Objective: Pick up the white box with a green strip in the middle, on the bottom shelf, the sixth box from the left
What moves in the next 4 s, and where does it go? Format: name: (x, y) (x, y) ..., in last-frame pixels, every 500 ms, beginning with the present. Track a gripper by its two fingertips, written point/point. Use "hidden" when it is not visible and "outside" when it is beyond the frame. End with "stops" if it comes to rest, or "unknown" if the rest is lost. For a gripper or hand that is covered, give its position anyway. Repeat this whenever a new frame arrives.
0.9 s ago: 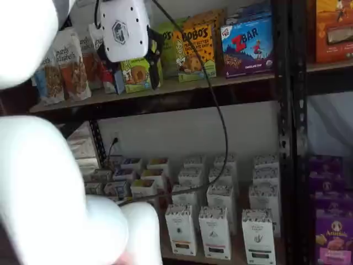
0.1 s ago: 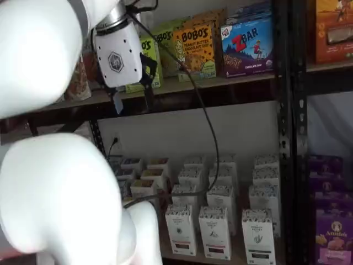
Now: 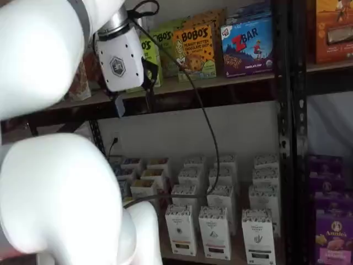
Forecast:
gripper: (122, 111)/(151, 106) (134, 132)/(161, 128) (153, 158)/(179, 156) (173, 186)/(198, 185) (185, 205)/(210, 205) (190, 213)/(214, 213) (193, 218)/(216, 218) (204, 222)/(227, 222) (218, 221)/(241, 220)

